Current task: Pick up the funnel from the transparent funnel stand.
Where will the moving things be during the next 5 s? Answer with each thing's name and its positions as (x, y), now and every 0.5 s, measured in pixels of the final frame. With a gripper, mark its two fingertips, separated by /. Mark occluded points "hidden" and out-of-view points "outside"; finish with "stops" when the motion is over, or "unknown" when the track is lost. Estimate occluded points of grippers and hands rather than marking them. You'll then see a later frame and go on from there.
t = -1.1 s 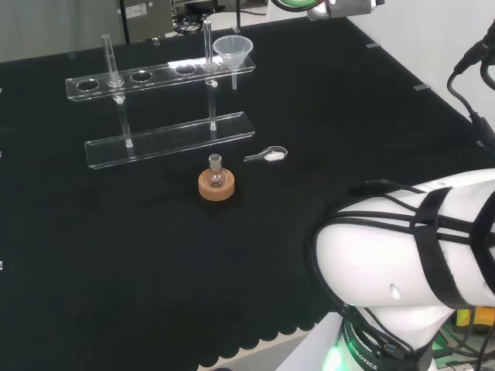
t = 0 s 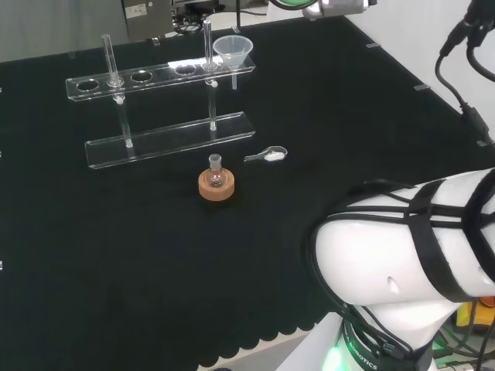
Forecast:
robot gripper: outside outside outside (231, 12)/(235, 9) (226, 37)/(228, 30) (219, 53)/(222, 43) (220, 61)/(221, 48) (223, 66)/(223, 52) (226, 68)/(225, 53) stops

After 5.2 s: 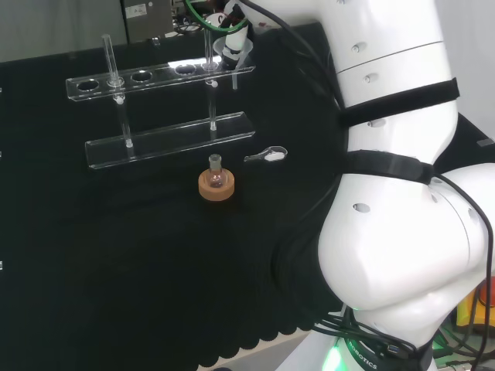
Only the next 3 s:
translucent plastic funnel: (233, 53) (233, 53) (233, 53) (233, 53) (234, 50) (234, 35) (237, 22)
robot gripper: (229, 69)/(227, 53) (231, 68)/(228, 53) (232, 68)/(229, 54) (230, 69)/(228, 57) (230, 67)/(229, 55) (231, 54)/(230, 43) (232, 43)/(232, 32)

